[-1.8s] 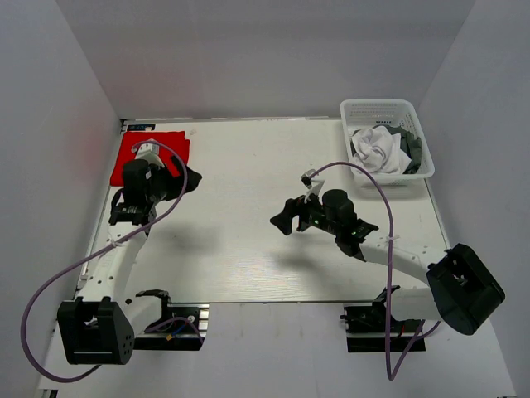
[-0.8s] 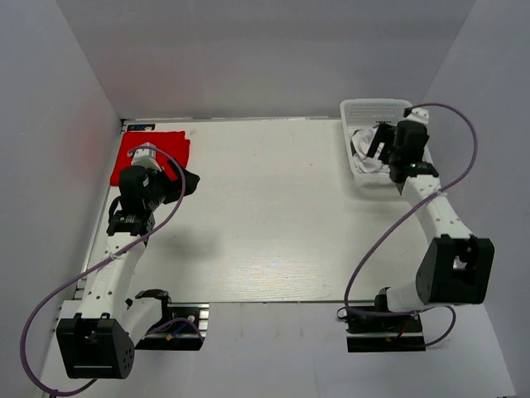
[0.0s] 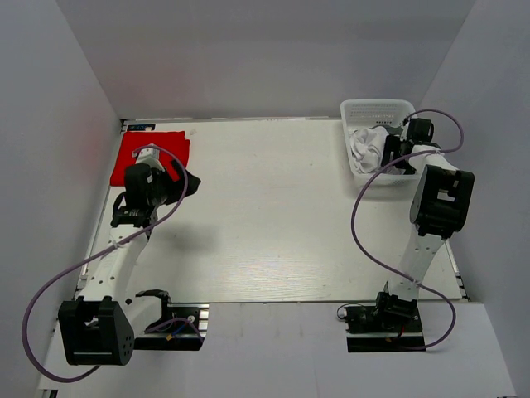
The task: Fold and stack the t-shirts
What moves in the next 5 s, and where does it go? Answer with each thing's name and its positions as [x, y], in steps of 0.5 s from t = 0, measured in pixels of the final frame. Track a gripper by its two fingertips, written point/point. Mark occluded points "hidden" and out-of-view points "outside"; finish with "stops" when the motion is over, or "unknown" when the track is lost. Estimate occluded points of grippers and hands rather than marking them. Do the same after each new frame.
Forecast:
white t-shirt: [374, 151] [373, 146] [400, 72] [356, 94] [283, 172] [251, 213] [250, 216] [246, 214] [242, 211] [247, 211] [250, 211]
dark green t-shirt: [398, 148] [401, 146] [425, 79] [385, 95] [313, 167] [280, 197] [278, 196] [275, 197] [274, 189] [324, 146] [377, 107]
robot's left gripper: [177, 188]/[199, 180] [177, 188]/[199, 179] [178, 187]/[199, 179] [178, 187]/[199, 179] [183, 186]/[204, 179] [187, 189]/[207, 181] [188, 191]/[208, 183] [189, 193]/[208, 184] [187, 192]/[207, 183] stops
robot's right gripper: [387, 165]/[410, 168] [393, 152]/[394, 153] [427, 55]/[430, 56] [407, 40]/[409, 39] [294, 157]/[296, 156] [263, 208]/[281, 194] [294, 196]/[316, 181] [278, 212]/[293, 194] [277, 196]/[277, 196] [343, 109]/[343, 109] [429, 37]/[429, 37]

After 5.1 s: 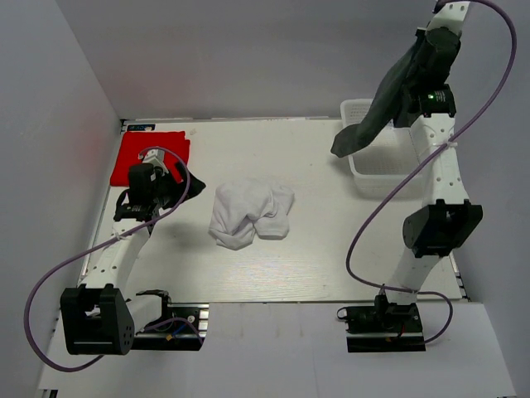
white t-shirt: [250, 211] [250, 211] [250, 211] [250, 211] [250, 211] [247, 208] [244, 178] [247, 148] [265, 195] stops
dark green t-shirt: [384, 103] [389, 136] [385, 144] [382, 149] stops
robot's left gripper: [184, 194]/[204, 184] [182, 195]/[202, 185] [186, 200]/[206, 189] [204, 233]/[219, 224] [219, 230]/[219, 230] [214, 215]/[214, 215] [191, 148]/[191, 148] [131, 132]/[131, 132] [178, 133]/[178, 133] [201, 157]/[223, 152] [193, 210]/[217, 201]
robot's right gripper: [436, 43]/[437, 43] [421, 95]/[421, 95] [369, 144]/[393, 147] [308, 165]/[333, 163] [280, 226]/[301, 219] [280, 222]/[280, 222] [321, 146]/[321, 146] [393, 110]/[393, 110] [387, 108]/[387, 108] [316, 137]/[340, 135] [302, 162]/[326, 159]

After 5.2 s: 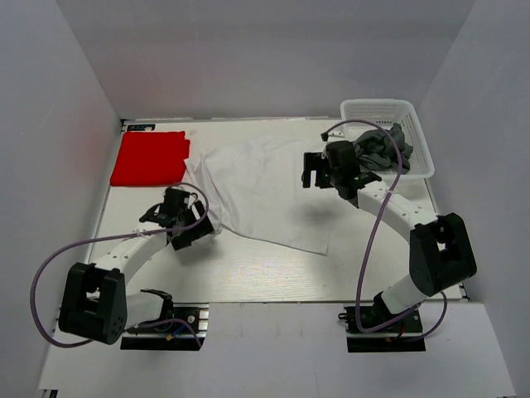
white t-shirt: [263, 192] [264, 192] [265, 191] [265, 191] [265, 191] [265, 183] [273, 170] [270, 181] [247, 216] [254, 242] [262, 244]
robot's left gripper: [191, 242]/[213, 231] [202, 239]/[202, 239] [212, 230]/[212, 230] [217, 229]/[217, 229] [215, 224]/[215, 224] [211, 196]/[211, 196] [173, 139]/[173, 139] [87, 122]/[87, 122] [75, 111]/[75, 111] [182, 127]/[182, 127] [193, 151]/[214, 138]
robot's right gripper: [303, 177]/[327, 175] [305, 194]/[328, 194] [309, 228]/[332, 228] [307, 244]/[324, 242] [307, 246]/[324, 243] [320, 226]/[320, 226] [347, 138]/[347, 138] [413, 102]/[413, 102] [409, 125]/[409, 125] [336, 155]/[336, 155] [306, 163]/[331, 162]

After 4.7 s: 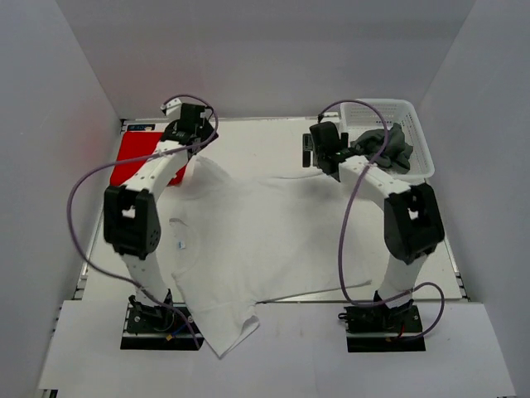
white t-shirt: [262, 244] [262, 244] [262, 231] [262, 206] [262, 197] [262, 197] [262, 197] [262, 197] [264, 195] [265, 193] [266, 191]
robot's left gripper: [188, 150]/[208, 136] [191, 173]/[214, 161] [198, 193]/[220, 184] [206, 159]/[228, 152] [207, 160]/[229, 154] [200, 253]/[222, 241] [200, 286]/[215, 275] [211, 288]/[211, 288] [218, 250]/[218, 250] [215, 243]/[215, 243] [212, 223]/[212, 223]
robot's right gripper: [311, 159]/[336, 158] [302, 174]/[327, 173] [302, 198]/[325, 198] [301, 172]/[324, 174] [304, 162]/[326, 162] [309, 174]/[333, 176] [316, 176]/[339, 179] [319, 183]/[342, 187] [336, 222]/[360, 231] [348, 240]/[357, 244] [352, 236]/[352, 236]

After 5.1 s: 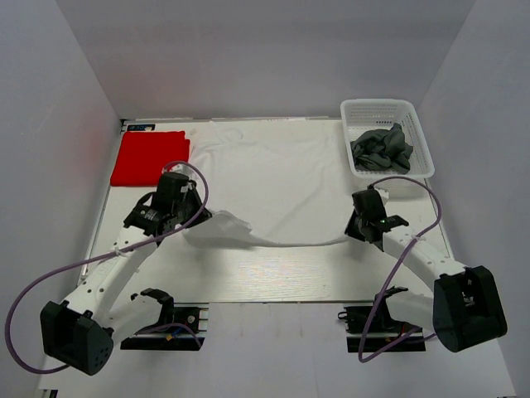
white t-shirt: [267, 190] [266, 180] [265, 175] [265, 174] [265, 178] [265, 203] [267, 224] stops
robot's left gripper: [210, 215]/[210, 215] [206, 178]/[206, 178] [204, 164]/[204, 164] [190, 162]/[213, 153] [192, 193]/[215, 184] [191, 224]/[213, 212] [184, 241]/[205, 225] [182, 172]/[205, 159] [199, 159]/[219, 154] [210, 166]/[210, 166] [211, 167]/[211, 167]
robot's right gripper: [351, 231]/[351, 231] [348, 196]/[348, 196] [344, 180]/[344, 180] [327, 168]/[350, 176] [309, 183]/[332, 187] [315, 208]/[339, 213] [318, 226]/[344, 229] [313, 173]/[338, 178] [317, 162]/[341, 166] [320, 163]/[343, 168] [318, 165]/[339, 171]

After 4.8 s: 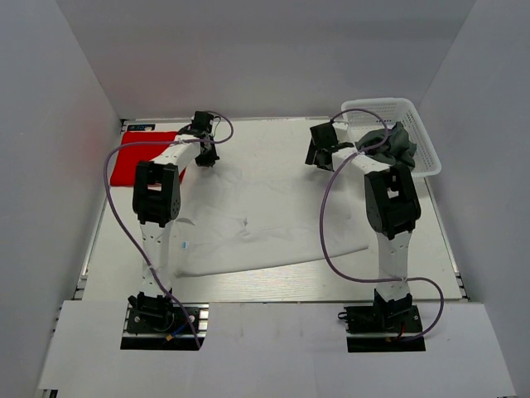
white t-shirt: [267, 224] [267, 224] [267, 225] [267, 229] [268, 236] [268, 240] stops
robot's left gripper: [211, 166]/[211, 166] [210, 171]/[210, 171] [208, 170]/[208, 170] [202, 188]/[202, 188] [195, 215]/[195, 215] [192, 254]/[212, 240] [198, 228]/[218, 215] [215, 230]/[235, 221] [235, 259]/[253, 255] [229, 237]/[251, 234] [242, 240]/[264, 238]
robot's right gripper: [317, 162]/[339, 167] [326, 168]/[333, 170] [335, 176]/[335, 176] [339, 181]/[339, 181] [346, 187]/[346, 187] [343, 202]/[356, 206] [320, 197]/[345, 200] [311, 206]/[335, 209] [313, 209]/[337, 212] [313, 207]/[337, 211] [317, 201]/[341, 205]

